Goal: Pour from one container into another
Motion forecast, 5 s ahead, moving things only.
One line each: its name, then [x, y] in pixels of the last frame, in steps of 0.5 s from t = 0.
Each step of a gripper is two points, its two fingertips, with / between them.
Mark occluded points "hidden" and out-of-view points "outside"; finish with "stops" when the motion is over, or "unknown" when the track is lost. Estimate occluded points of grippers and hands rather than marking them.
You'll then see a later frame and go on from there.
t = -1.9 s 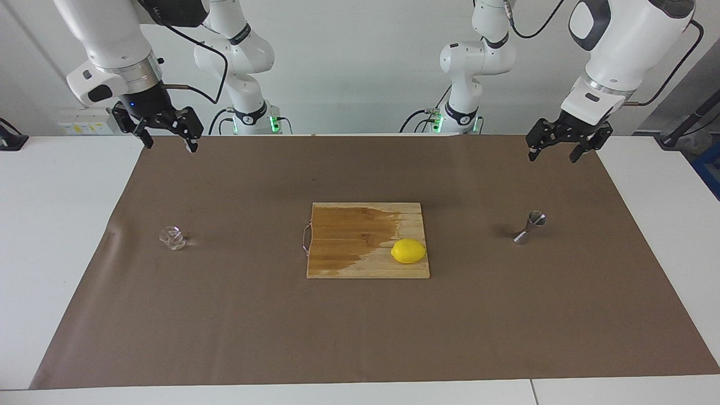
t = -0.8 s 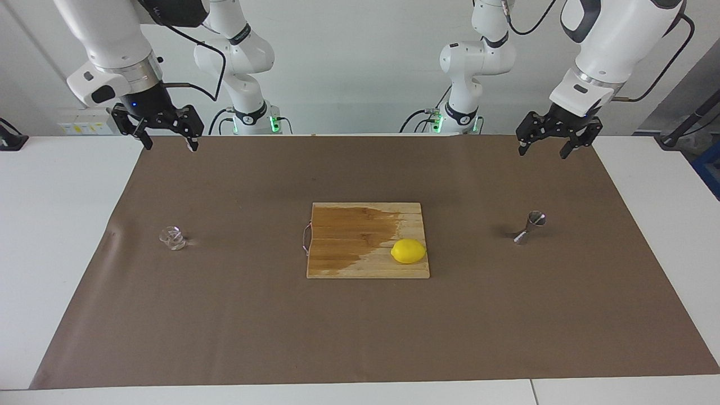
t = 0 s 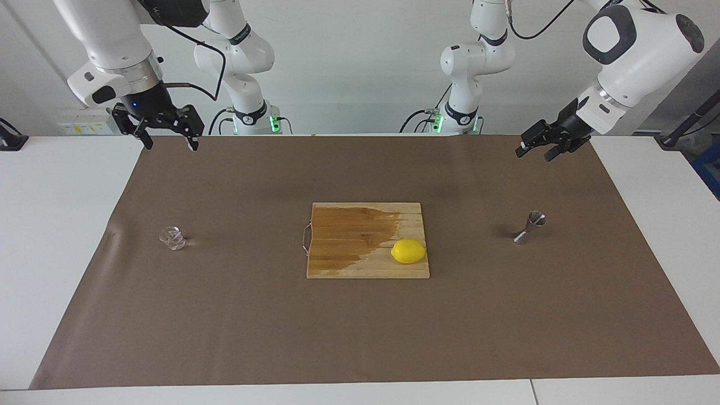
robot's left gripper: [521, 154]/[547, 158] [532, 167]/[549, 168] [535, 174]/[538, 166] [534, 170]/[534, 158] [546, 172]/[542, 154] [561, 195]/[554, 171] [563, 202]/[556, 175] [559, 209]/[553, 181] [556, 218]/[549, 192] [553, 230]/[545, 203] [552, 238]/[543, 211]

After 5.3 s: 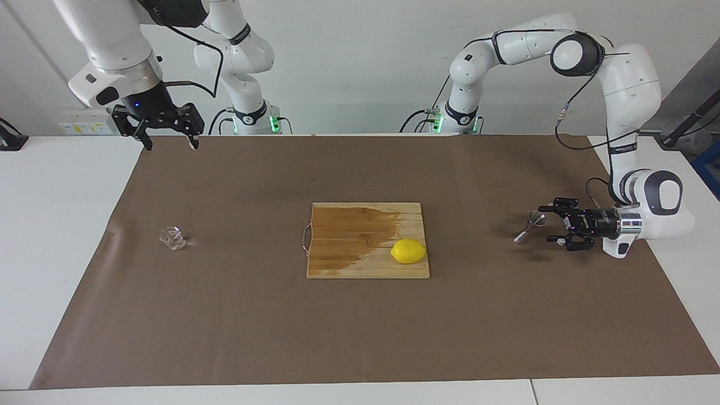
robot's left gripper: [549, 238]/[541, 211] [547, 239]/[539, 212] [539, 238]/[532, 212] [539, 238]/[532, 212] [539, 235]/[532, 209] [539, 234]/[533, 208] [539, 233]/[533, 208] [537, 231]/[532, 209] [535, 228]/[531, 211] stops

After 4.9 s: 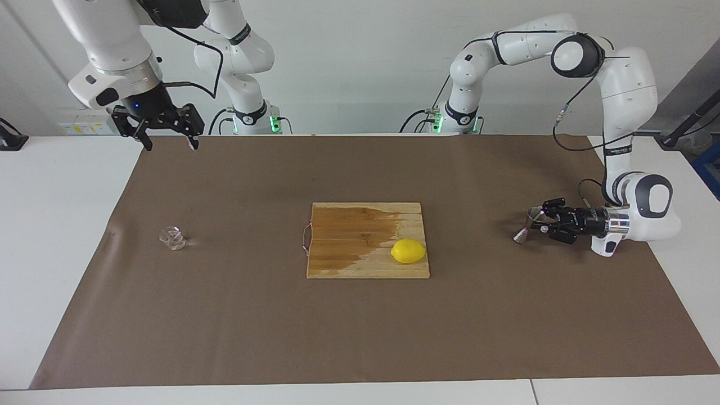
metal jigger: [529, 224] [531, 223] [514, 217] [476, 213] [437, 206] [407, 201] [382, 209] [373, 212] [371, 213] stops
robot's left gripper: [533, 226]/[530, 213] [535, 224]/[533, 211] [521, 219]/[519, 206] [478, 214]/[479, 200] [438, 207]/[439, 193] [406, 202]/[408, 189] [380, 212]/[381, 198] [373, 213]/[373, 199] [372, 214]/[372, 202] [365, 215]/[364, 202] [367, 219]/[367, 206]

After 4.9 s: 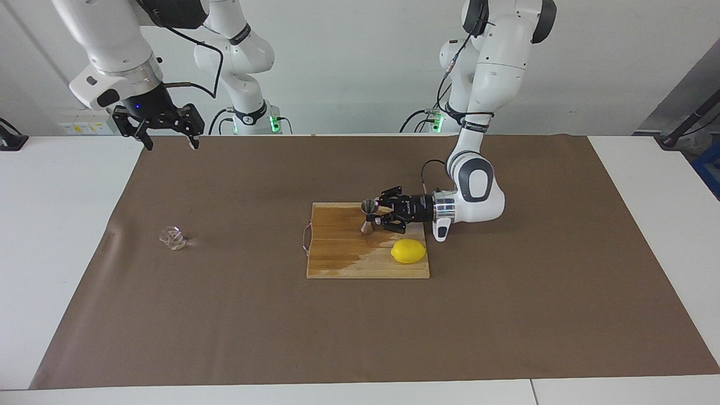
robot's left gripper: [367, 219]/[367, 206] [367, 219]/[366, 206] [371, 227]/[370, 202] [372, 228]/[371, 201] [377, 229]/[375, 202] [387, 228]/[385, 201] [429, 231]/[427, 204] [465, 228]/[466, 205] [500, 214]/[507, 195] [509, 207]/[530, 200] [519, 208]/[551, 205]
robot's right gripper: [152, 147]/[195, 145] [152, 147]/[195, 145] [152, 147]/[195, 145] [150, 147]/[193, 145] [137, 149]/[181, 145] [128, 157]/[170, 146] [117, 183]/[153, 160] [115, 219]/[144, 191] [116, 235]/[138, 205] [134, 244]/[151, 214] [154, 251]/[167, 222]

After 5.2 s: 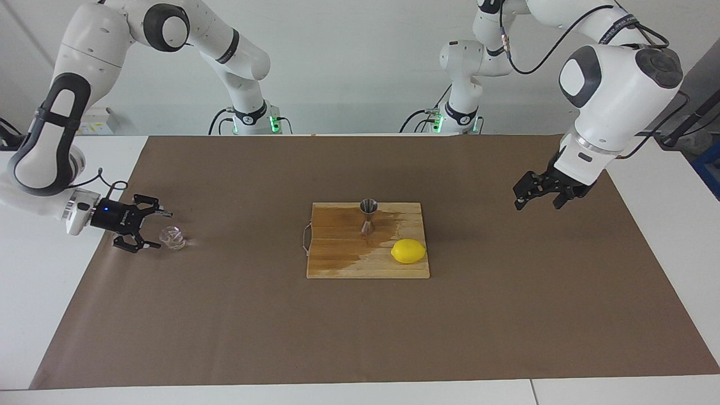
small clear glass: [172, 237] [172, 237] [172, 237] [174, 235] [175, 233] [173, 235] [170, 238] [191, 235] [239, 230] [297, 220] [331, 201]
robot's left gripper: [520, 206]/[556, 205] [523, 203]/[562, 205] [532, 172]/[570, 174] [543, 148]/[579, 149] [535, 140]/[572, 142] [517, 140]/[553, 140] [543, 144]/[578, 142] [543, 149]/[577, 147] [539, 147]/[573, 146] [537, 139]/[571, 138] [539, 136]/[575, 133]
robot's right gripper: [161, 246]/[172, 217] [167, 246]/[176, 218] [170, 247]/[178, 219] [172, 245]/[179, 223] [175, 242]/[179, 228] [172, 245]/[177, 230] [167, 249]/[174, 233] [189, 246]/[196, 229] [240, 243]/[244, 226] [296, 233]/[298, 217] [335, 213]/[335, 198]

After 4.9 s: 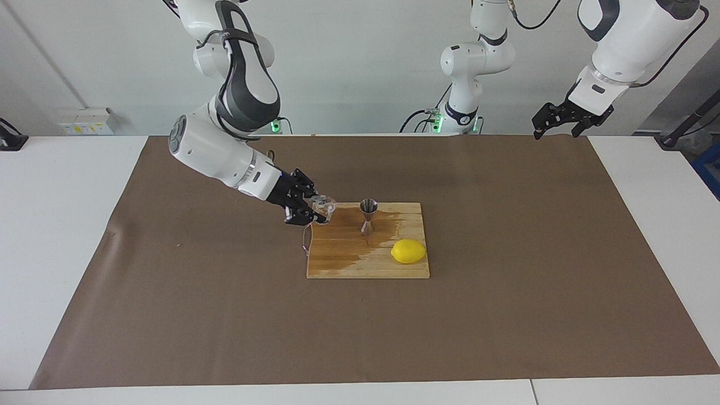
small clear glass: [323, 206] [352, 188] [349, 188] [345, 190] [347, 192] [349, 197] [353, 197] [351, 198] [355, 197] stops
robot's right gripper: [324, 220]/[324, 204] [354, 202]/[353, 187] [348, 201]/[348, 187] [343, 202]/[344, 188] [344, 203]/[346, 188] [344, 209]/[347, 194] [347, 209]/[352, 194] [345, 210]/[350, 195] [348, 208]/[353, 194] stops

